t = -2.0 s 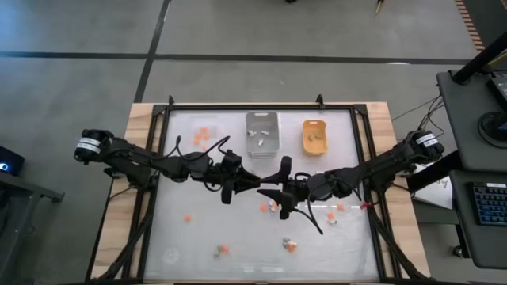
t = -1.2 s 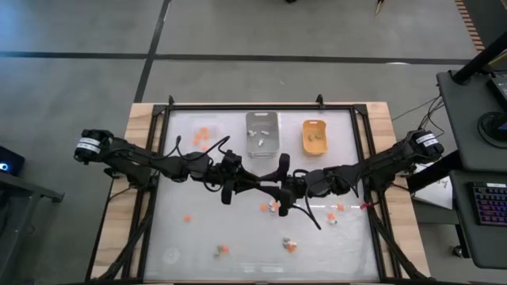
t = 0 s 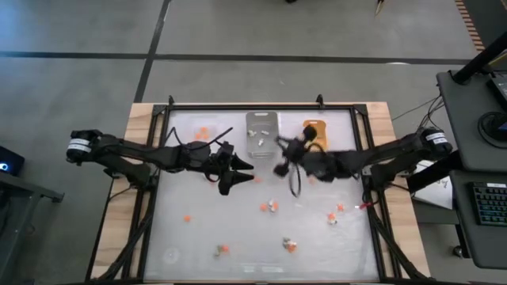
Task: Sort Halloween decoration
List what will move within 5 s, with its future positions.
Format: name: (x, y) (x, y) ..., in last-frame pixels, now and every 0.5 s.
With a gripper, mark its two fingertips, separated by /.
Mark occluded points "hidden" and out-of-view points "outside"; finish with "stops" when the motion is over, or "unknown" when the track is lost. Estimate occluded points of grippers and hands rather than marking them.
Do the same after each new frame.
gray-green figurine: (276, 139) hidden hidden hidden (307, 132) stops
robot's left gripper: (253, 168)/(254, 177) (252, 168)/(253, 177) (249, 170)/(251, 179) (243, 177)/(243, 187) (238, 173)/(239, 184) (246, 177)/(248, 186) (245, 172)/(249, 182) (248, 176)/(251, 185) (247, 176)/(251, 184) (248, 178)/(250, 182) (248, 180)/(249, 185)
robot's right gripper: (277, 137)/(277, 136) (313, 129)/(313, 129) (308, 129)/(312, 128) (293, 135)/(298, 132) (289, 147)/(294, 143) (288, 147)/(293, 143) (288, 147)/(293, 143) (288, 147)/(292, 143) (288, 147)/(292, 143) (287, 148)/(292, 144) (286, 152)/(291, 148)

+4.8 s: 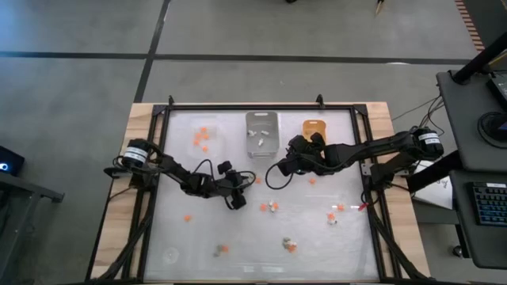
gray-green figurine: (248, 179) (248, 183) (242, 179) (245, 190) (250, 187) (261, 192) (261, 192) (261, 192) (267, 159) hidden hidden
robot's left gripper: (248, 178)/(250, 182) (249, 180)/(251, 185) (243, 176)/(243, 182) (247, 188)/(245, 192) (252, 185)/(251, 190) (263, 192)/(261, 197) (263, 192)/(261, 197) (263, 190)/(261, 195) (258, 180)/(255, 190) (250, 169)/(250, 180) (251, 171)/(252, 181)
robot's right gripper: (287, 149)/(292, 145) (277, 165)/(280, 160) (261, 191)/(260, 184) (254, 193)/(254, 186) (254, 193)/(254, 186) (254, 192)/(254, 185) (254, 192)/(254, 186) (255, 190)/(254, 189) (263, 159)/(263, 157) (308, 131)/(309, 131) (310, 133)/(315, 131)

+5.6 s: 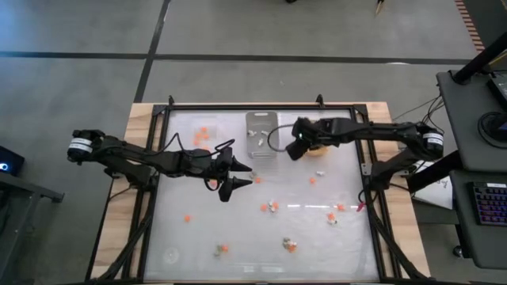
small orange pumpkin: (312, 180) hidden hidden hidden hidden hidden hidden (270, 193) (266, 195) (262, 196) hidden
robot's left gripper: (251, 171)/(252, 182) (252, 167)/(253, 178) (252, 167)/(253, 178) (252, 167)/(253, 178) (252, 165)/(253, 176) (252, 165)/(253, 176) (252, 173)/(252, 186) (257, 186)/(254, 200) (262, 191)/(258, 203) (260, 196)/(260, 197) (259, 193)/(259, 193)
robot's right gripper: (297, 146)/(302, 143) (299, 176)/(303, 171) (309, 180)/(314, 176) (311, 186)/(315, 181) (309, 184)/(312, 181) (310, 182)/(310, 182) (286, 180)/(286, 180) (269, 196)/(269, 196) (263, 197)/(263, 197) (262, 195)/(262, 195) (261, 191)/(259, 183)

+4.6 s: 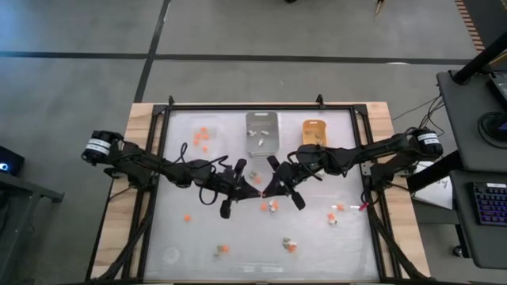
robot's left gripper: (261, 195)/(261, 196) (257, 189)/(257, 189) (217, 140)/(217, 140) (203, 128)/(205, 129) (210, 131)/(214, 135) (228, 148)/(231, 153) stops
robot's right gripper: (262, 195)/(262, 194) (261, 187)/(259, 178) (260, 175)/(261, 166) (261, 175)/(261, 167) (268, 179)/(271, 173) (317, 174)/(324, 169) (318, 173)/(323, 167) (318, 178)/(323, 171) (317, 176)/(317, 175) (283, 166)/(283, 166) (264, 118)/(264, 118)

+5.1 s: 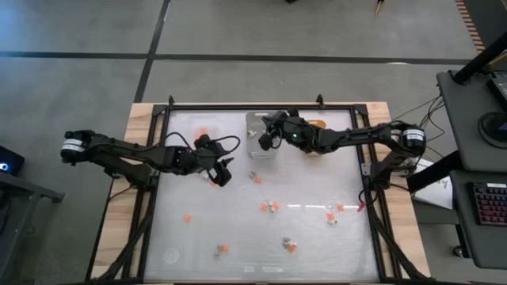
robot's left gripper: (230, 153)/(233, 158) (221, 175)/(223, 179) (193, 202)/(196, 205) (186, 209)/(191, 212) (185, 214)/(191, 219) (185, 214)/(192, 219) (186, 215)/(188, 216) (188, 216)/(189, 216) (203, 213)/(203, 213) (217, 175)/(217, 175) (202, 129)/(202, 129)
robot's right gripper: (262, 118)/(262, 118) (255, 133)/(258, 129) (256, 153)/(258, 149) (256, 156)/(257, 153) (256, 157)/(257, 154) (256, 159)/(257, 155) (256, 164)/(256, 161) (256, 164)/(256, 161) (259, 166)/(260, 163) (265, 167)/(266, 165) (268, 174)/(268, 171)

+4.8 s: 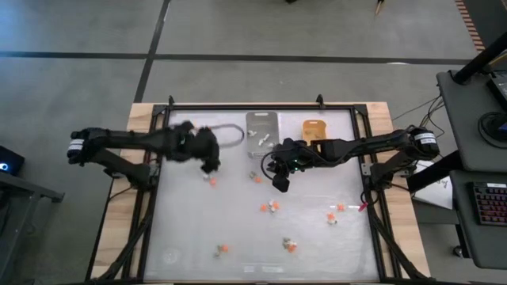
robot's left gripper: (207, 143)/(207, 143) (200, 122)/(200, 122) (202, 122)/(202, 123) (204, 122)/(207, 126) (224, 133)/(227, 138) (234, 158)/(236, 164) stops
robot's right gripper: (267, 170)/(268, 167) (269, 182)/(270, 179) (275, 192)/(276, 190) (287, 204)/(288, 201) (309, 217)/(310, 214) (330, 227)/(330, 224) (334, 225)/(333, 219) (337, 225)/(337, 217) (336, 225)/(336, 219) (335, 224)/(335, 224) (310, 222)/(310, 222)

